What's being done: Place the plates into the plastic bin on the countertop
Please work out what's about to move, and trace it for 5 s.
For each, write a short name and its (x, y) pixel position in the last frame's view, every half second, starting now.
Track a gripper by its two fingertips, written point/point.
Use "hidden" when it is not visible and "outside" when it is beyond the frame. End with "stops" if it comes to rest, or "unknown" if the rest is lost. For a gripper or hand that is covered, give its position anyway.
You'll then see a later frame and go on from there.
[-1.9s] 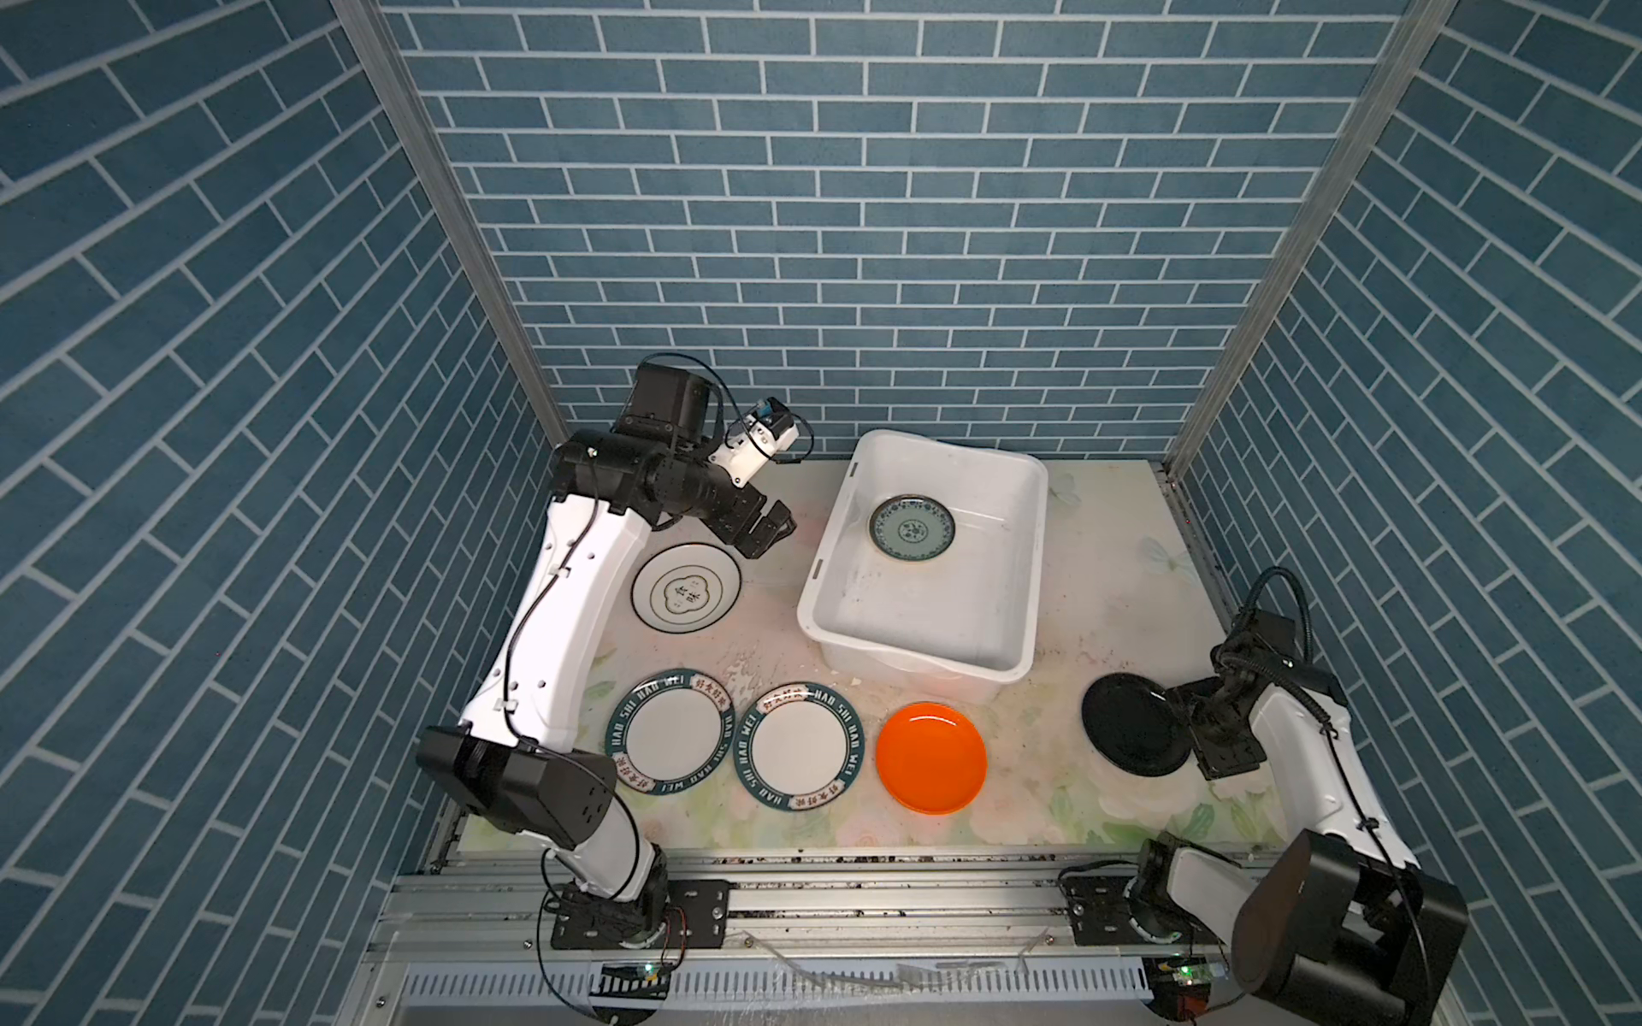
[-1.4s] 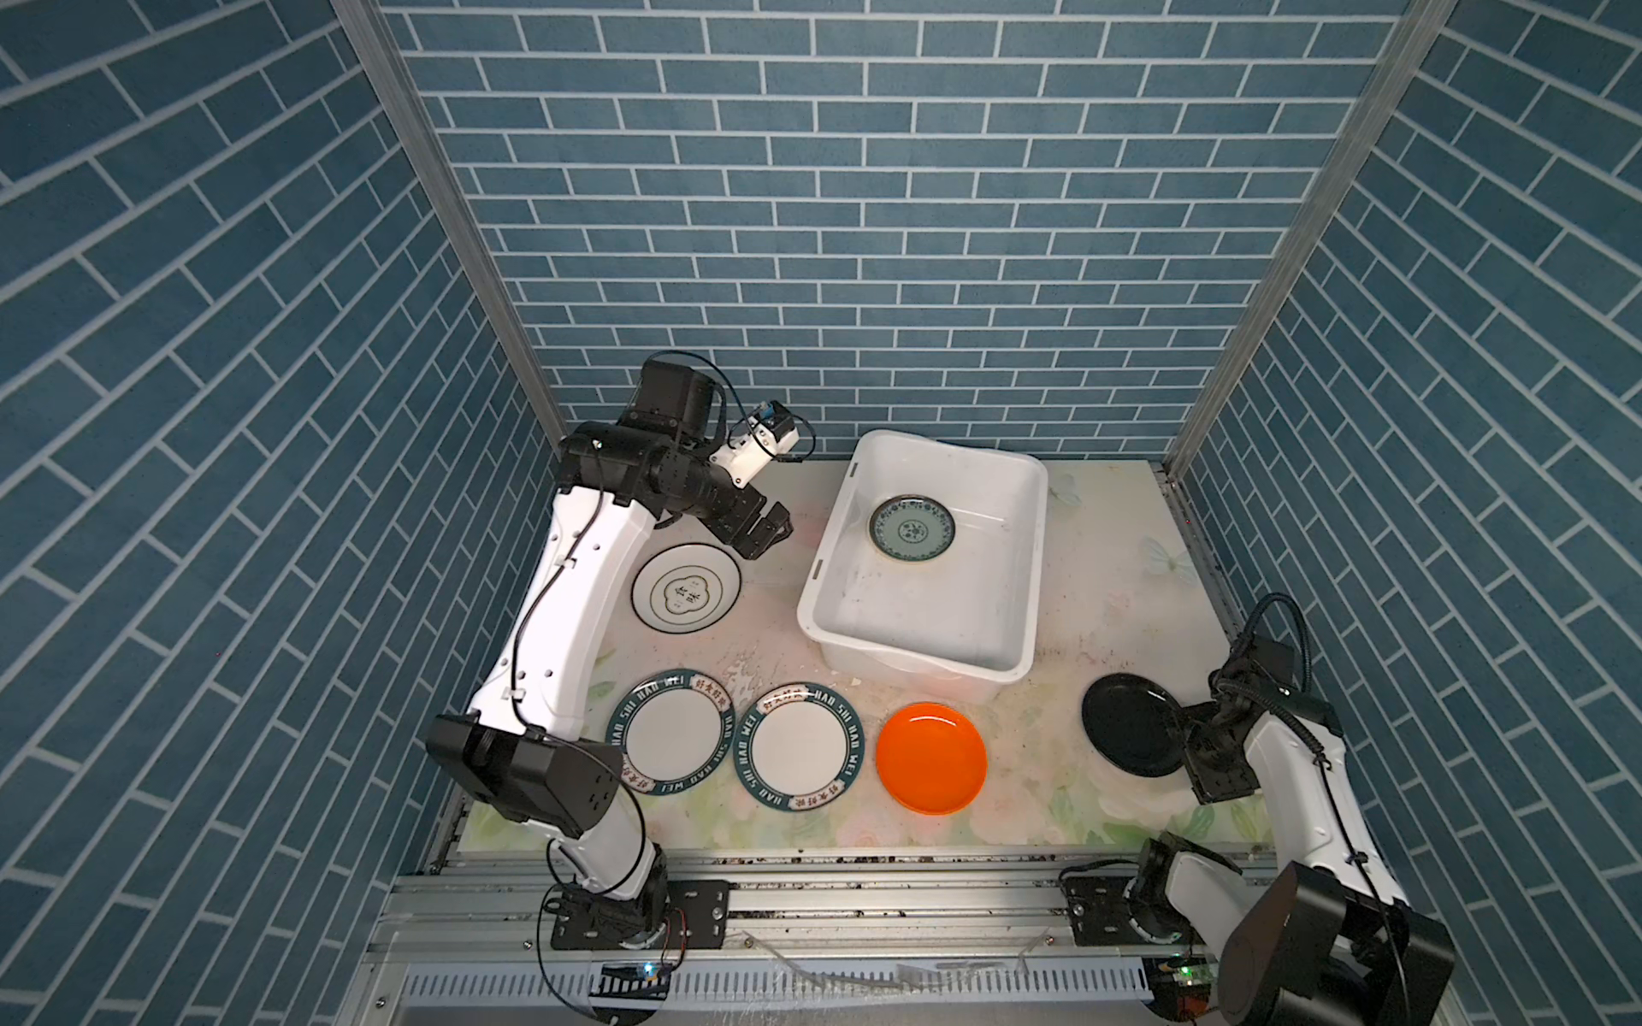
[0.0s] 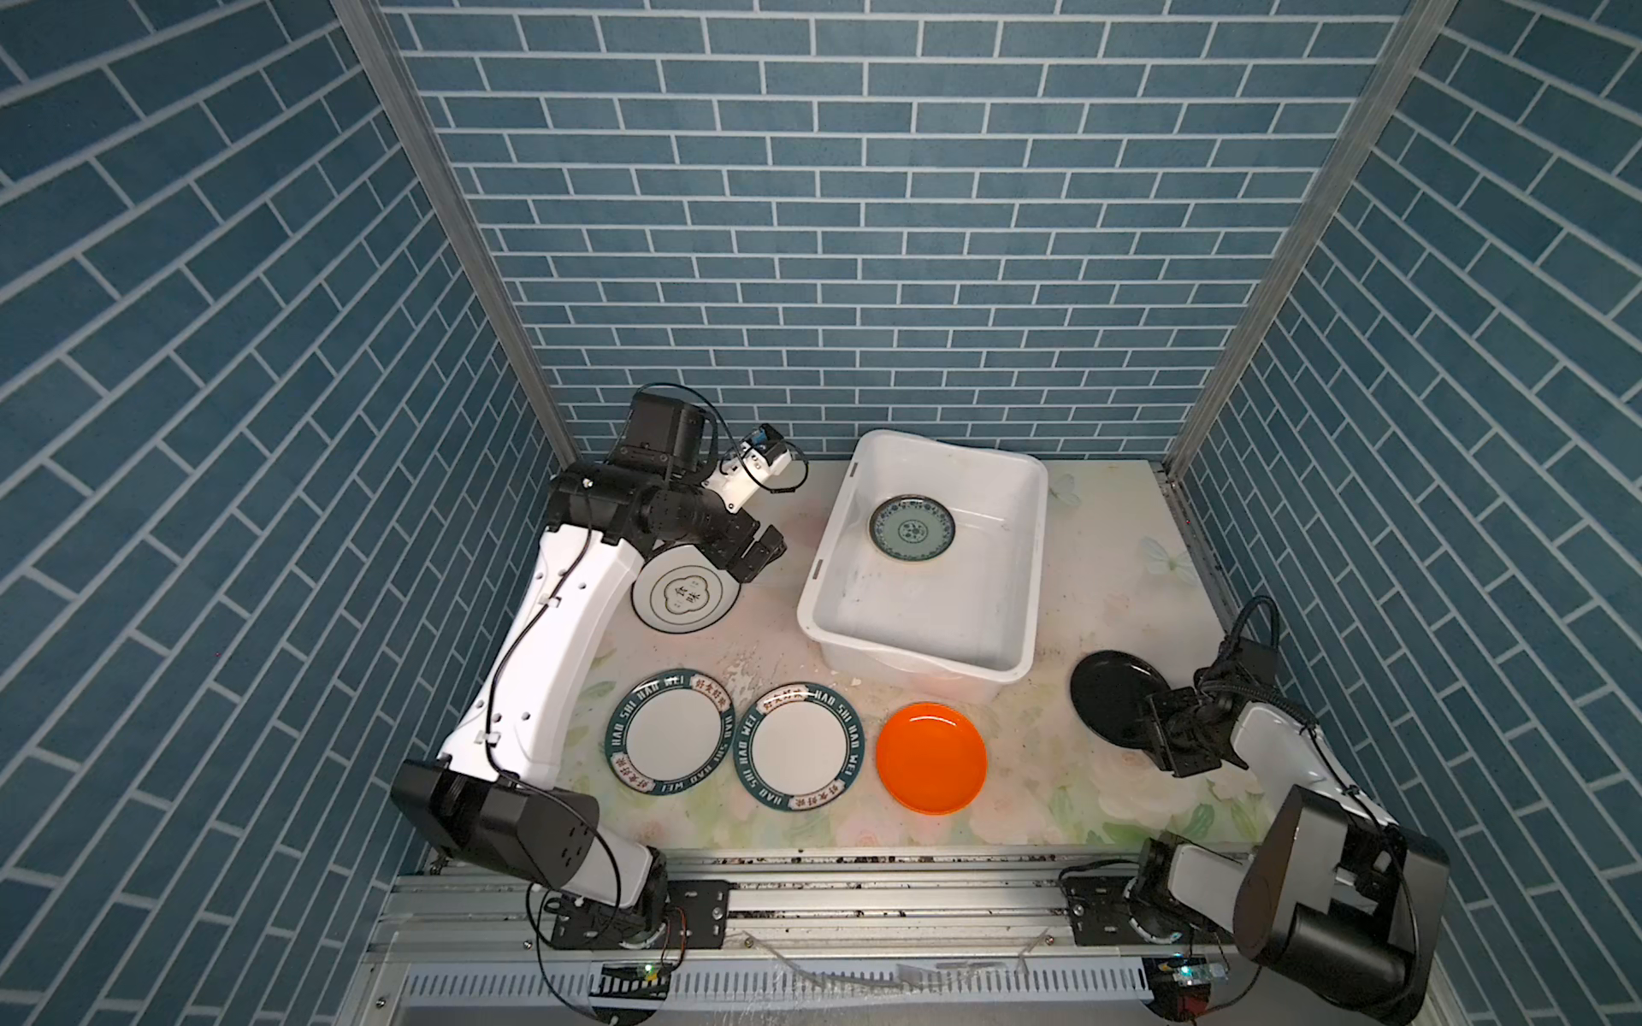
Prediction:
black plate: (1121, 698) (1116, 687) (1112, 679) (1111, 675) (1110, 668) (1108, 662) (1111, 657) (1123, 635) (1139, 597) (1129, 551) (1077, 493)
robot's right gripper: (1137, 721)/(1146, 749) (1132, 713)/(1139, 737) (1133, 715)/(1136, 727) (1132, 706)/(1136, 722) (1130, 707)/(1132, 715) (1128, 703)/(1129, 706) (1131, 703)/(1131, 705) (1142, 682)/(1142, 685) (1162, 638)/(1163, 640) (1164, 592)/(1165, 594) (1116, 516)/(1116, 518)

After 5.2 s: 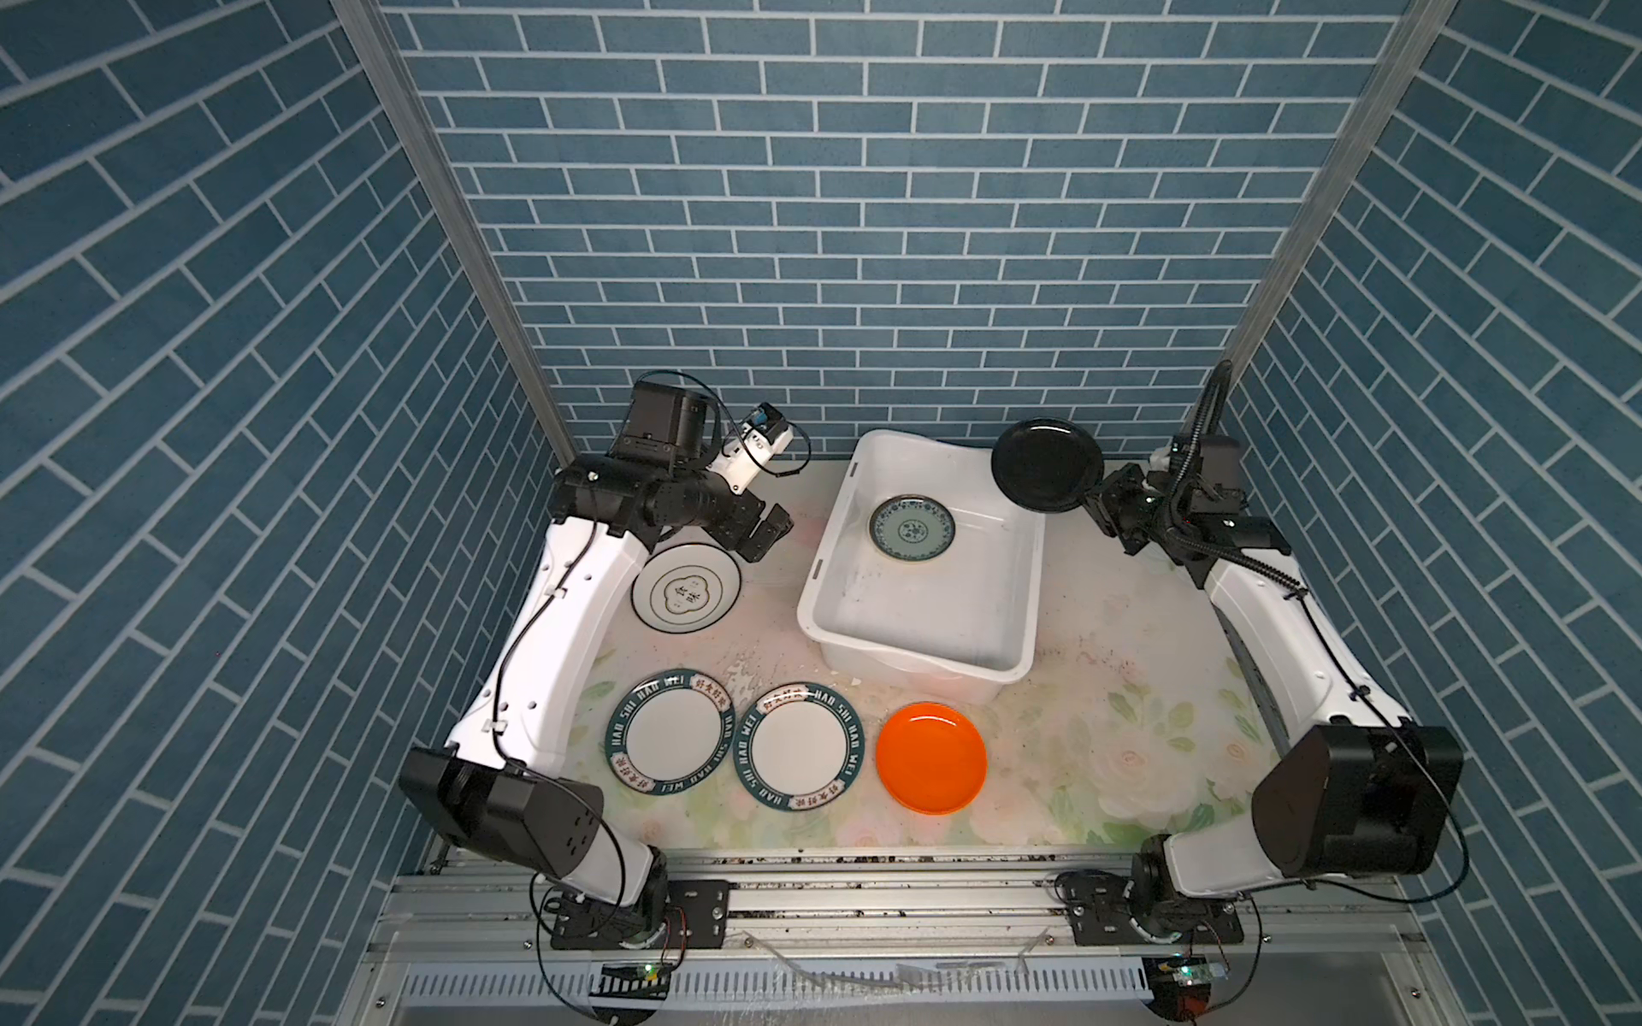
black plate: (1047, 464) (961, 468) (929, 483) (920, 495) (915, 506) (913, 518) stops
robot's right gripper: (1080, 495)/(1082, 496) (994, 487)/(995, 488) (962, 511)/(963, 512) (951, 514)/(952, 515) (946, 520)/(947, 521) (943, 534)/(944, 535) (941, 529)/(943, 531) (943, 536)/(944, 537) stops

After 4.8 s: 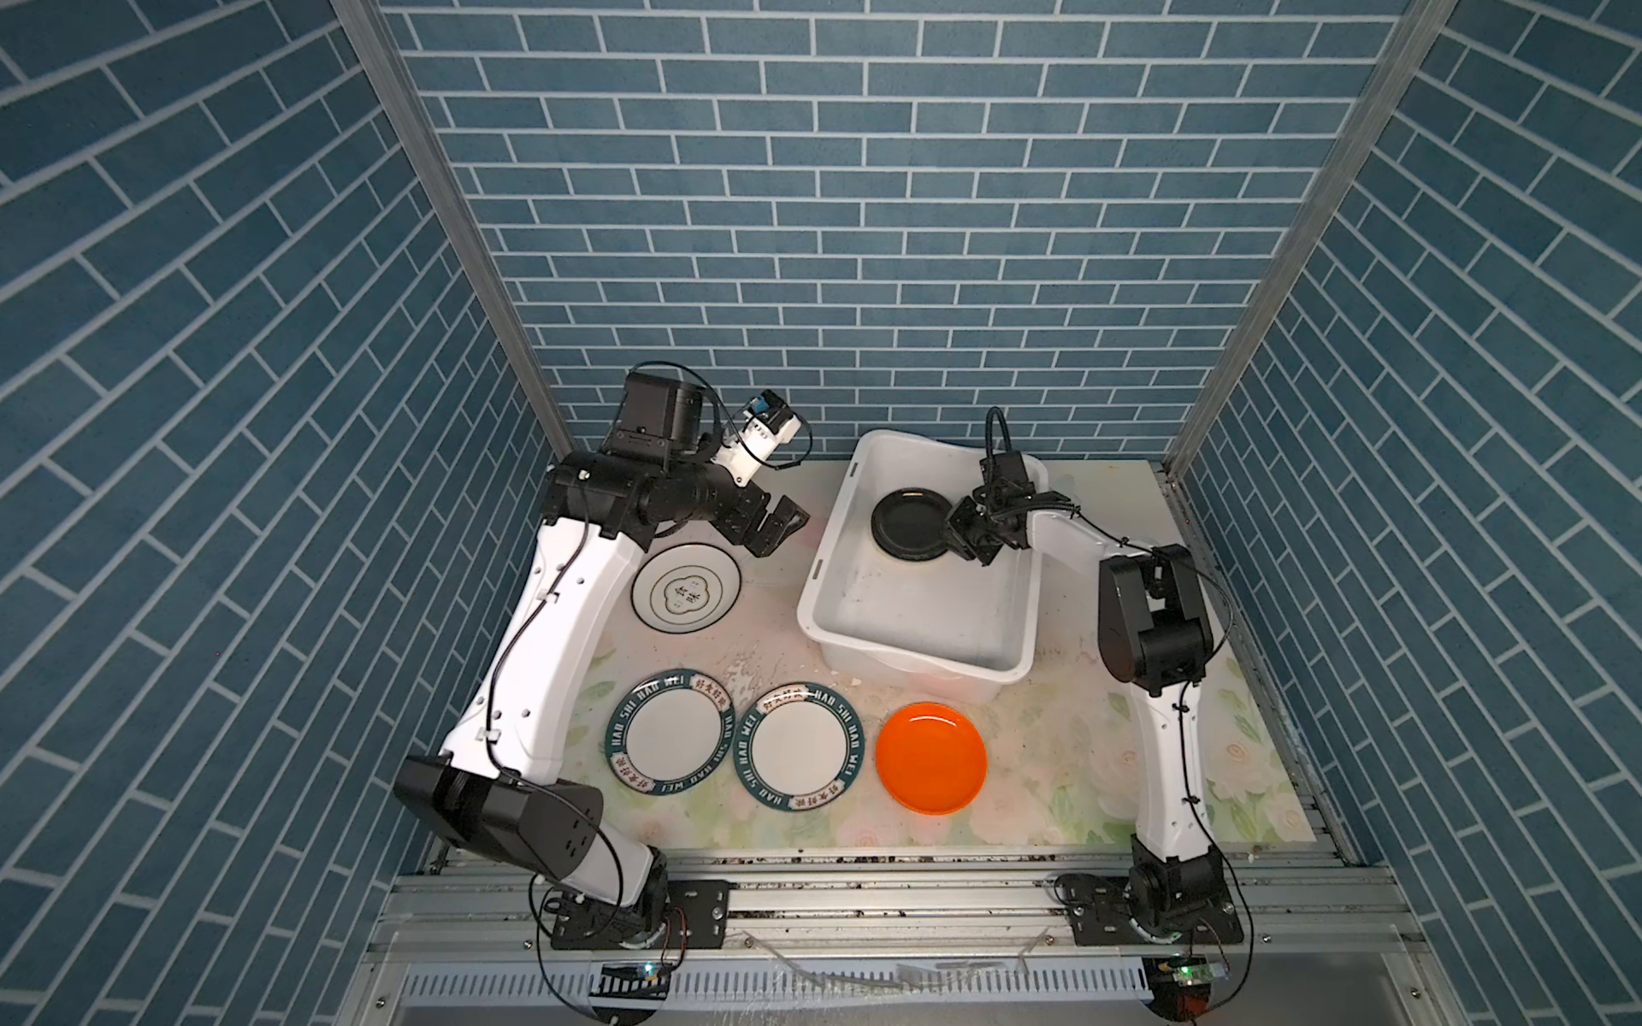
robot's left gripper: (753, 473)/(805, 519) (754, 473)/(806, 519) (756, 473)/(807, 519) (756, 472)/(808, 518) (757, 472)/(808, 518) (756, 472)/(807, 518) (755, 473)/(807, 519) (755, 473)/(807, 519) (756, 480)/(805, 530) (783, 487)/(824, 541) (813, 485)/(850, 540)
robot's right gripper: (937, 535)/(944, 543) (938, 538)/(946, 547) (941, 540)/(951, 550) (944, 540)/(954, 550) (944, 540)/(955, 550) (940, 542)/(952, 553) (937, 544)/(949, 555) (943, 537)/(955, 547) (991, 457)/(1008, 467) (1050, 547)/(1067, 556) (1062, 684)/(1074, 694)

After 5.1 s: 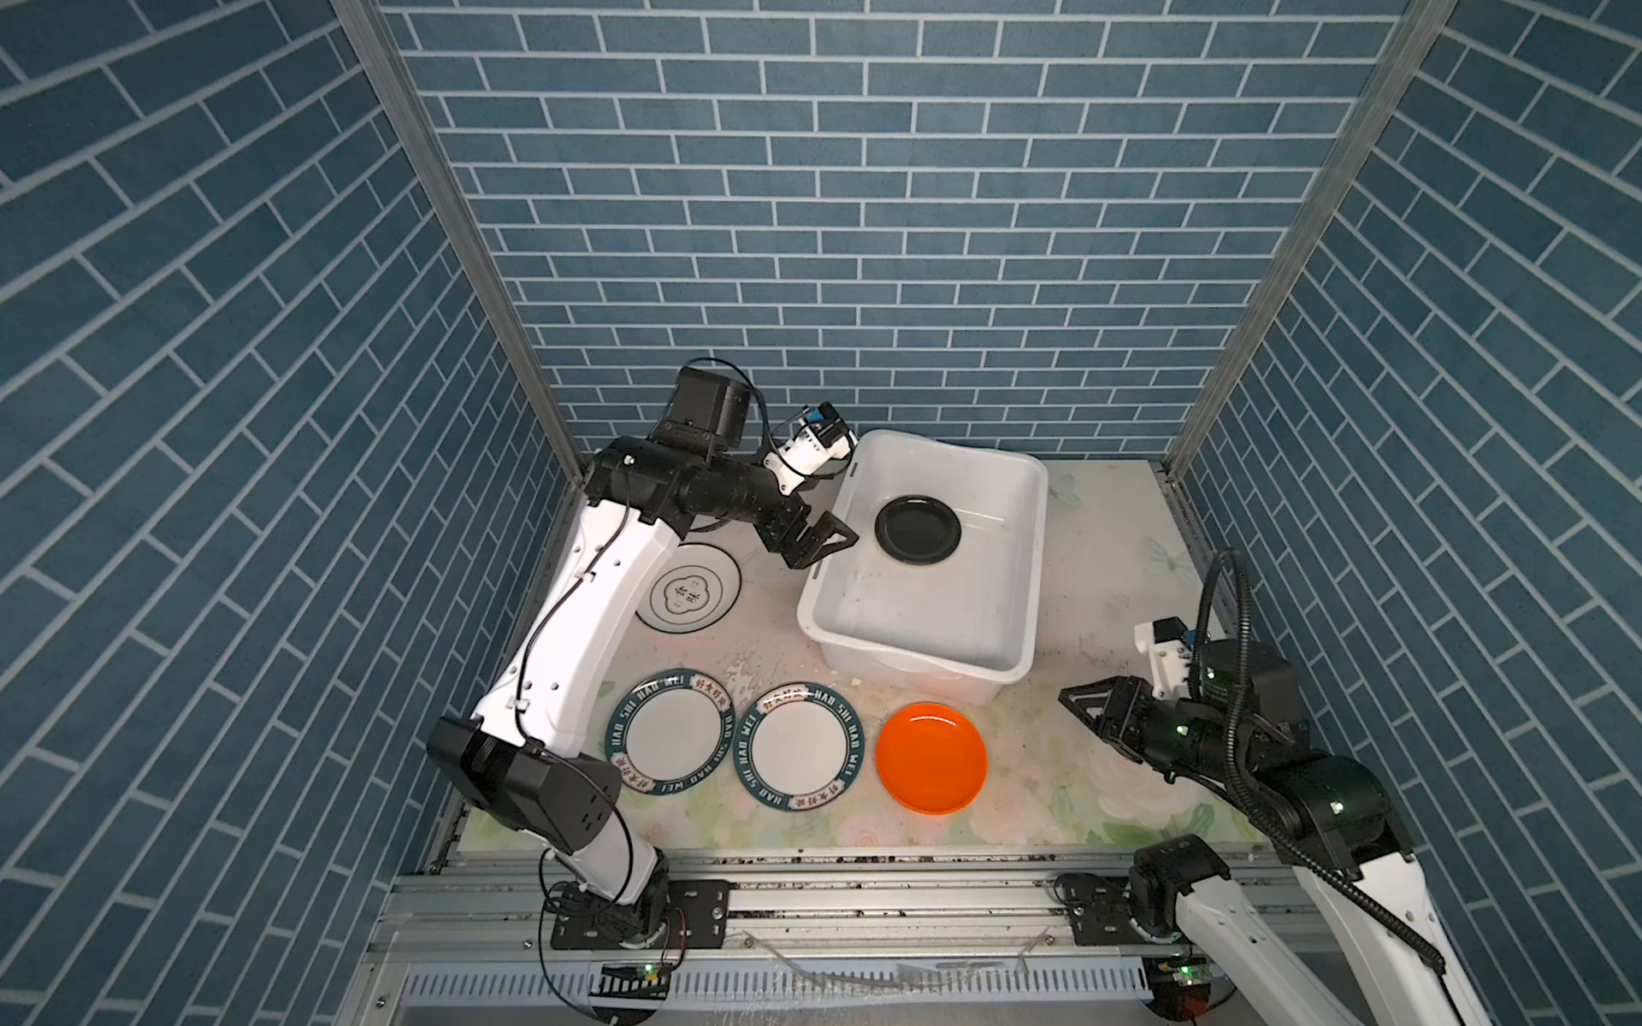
robot's right gripper: (1062, 694)/(1074, 703) (1034, 755)/(1047, 767) (1002, 772)/(1017, 782) (983, 766)/(999, 775) (978, 765)/(992, 773) (978, 766)/(988, 772) (988, 766)/(996, 770) (983, 768)/(992, 772) (986, 762)/(989, 763) (1001, 779)/(1002, 780) (999, 771)/(1001, 772)

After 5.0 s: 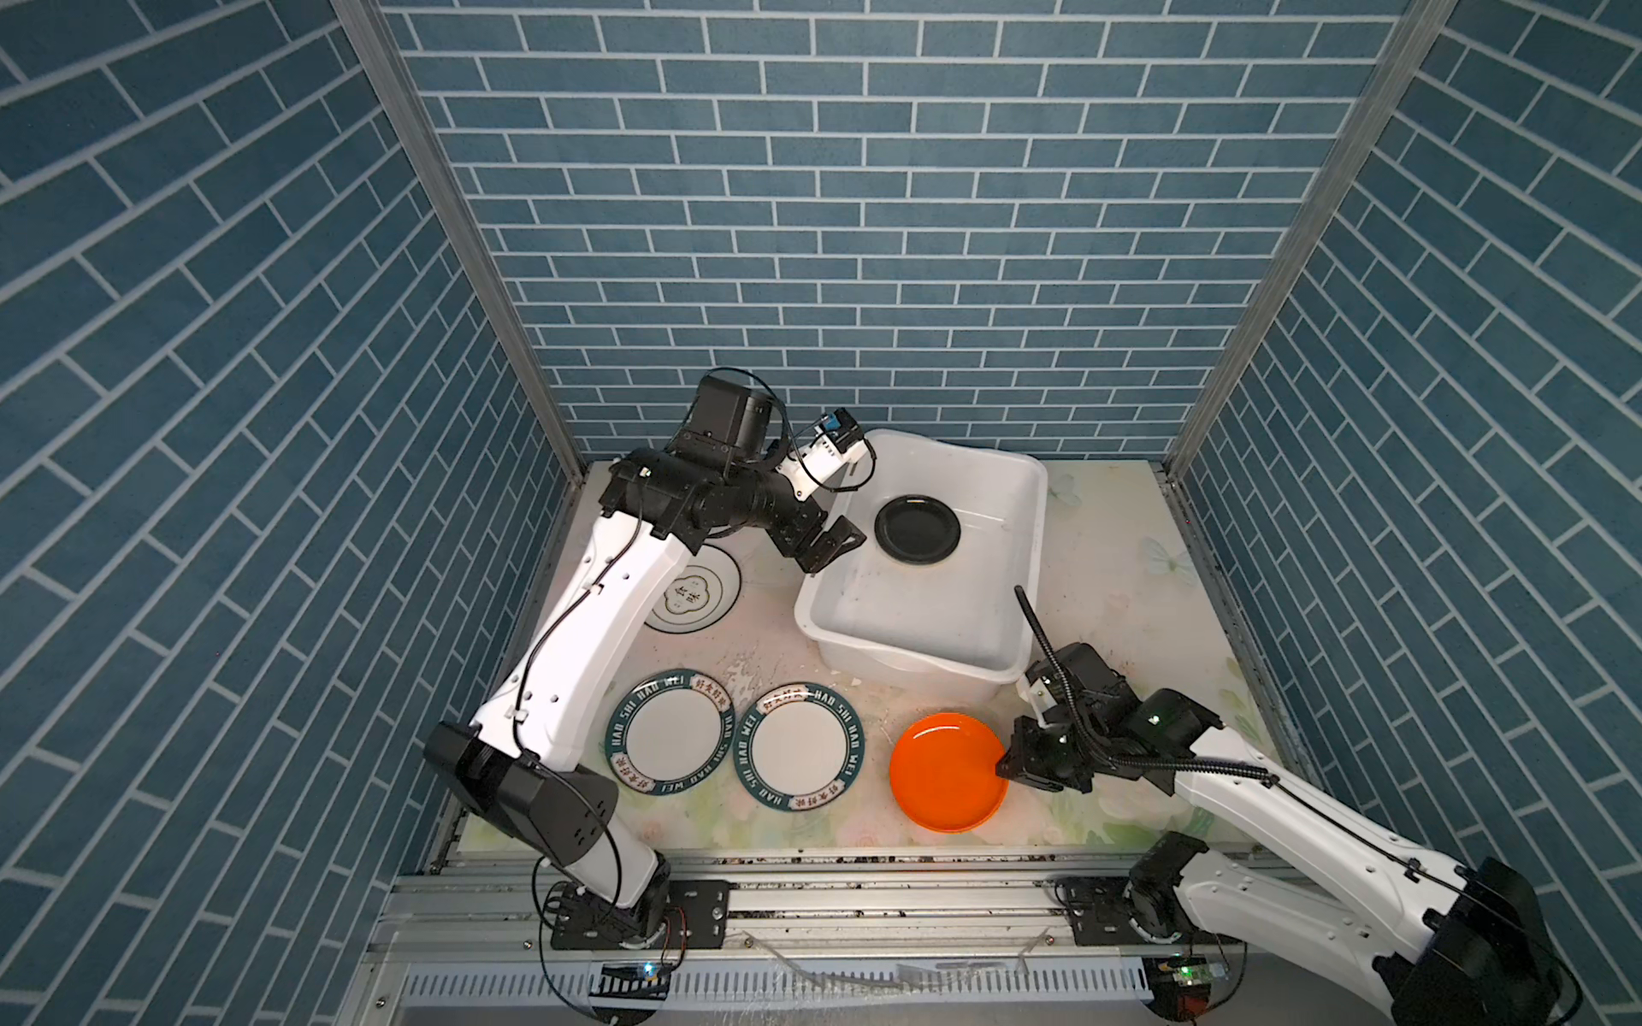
orange plate: (949, 769) (960, 777) (926, 713) (924, 539) stops
robot's left gripper: (819, 484)/(861, 539) (807, 473)/(855, 524) (793, 462)/(844, 510) (763, 452)/(818, 501) stops
robot's right gripper: (999, 771)/(1001, 772) (1013, 767)/(1015, 768) (981, 701)/(983, 701) (971, 544)/(973, 545) (957, 534)/(959, 535) (959, 520)/(961, 521) (960, 528)/(961, 528) stops

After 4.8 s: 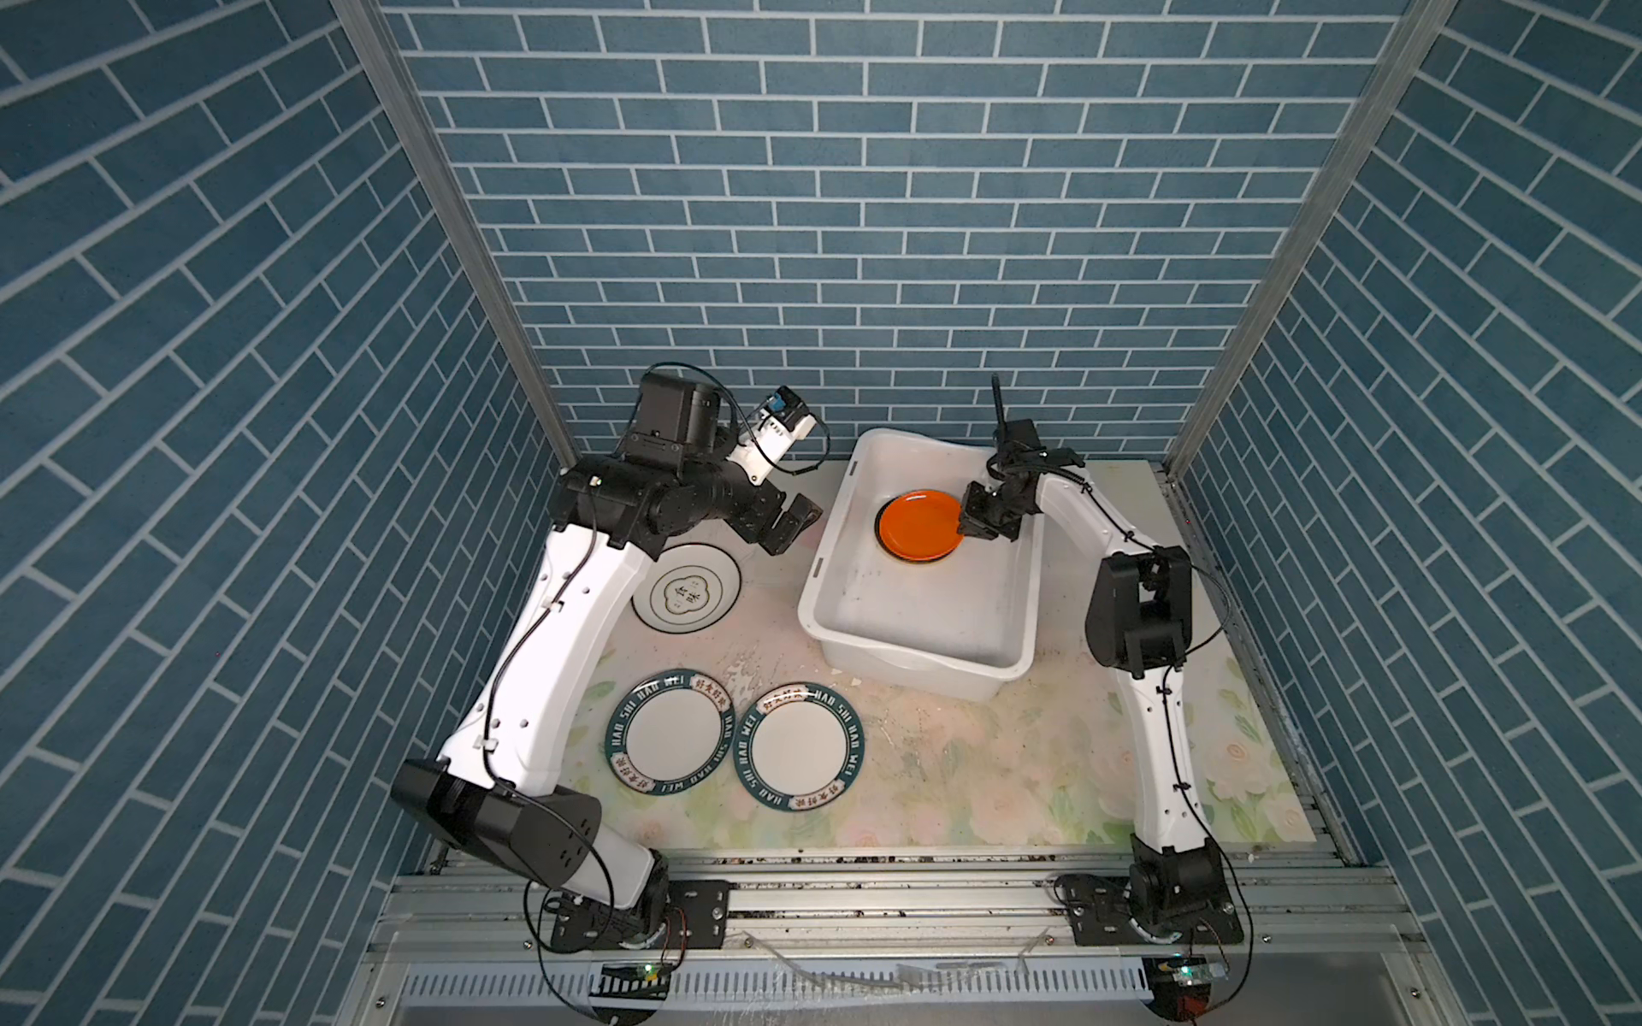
robot's left gripper: (763, 464)/(817, 513) (763, 464)/(816, 513) (761, 463)/(815, 512) (761, 463)/(815, 512) (761, 463)/(814, 512) (758, 464)/(812, 513) (758, 466)/(812, 515) (758, 466)/(812, 515) (758, 466)/(812, 515) (750, 478)/(804, 525) (663, 492)/(725, 495)
robot's right gripper: (959, 529)/(962, 531) (958, 533)/(964, 536) (959, 521)/(965, 523) (912, 535)/(913, 535) (904, 582)/(905, 582) (909, 581)/(910, 581) (913, 577)/(914, 577) (916, 571)/(920, 570) (922, 563)/(926, 563) (923, 549)/(931, 548) (923, 502)/(930, 502)

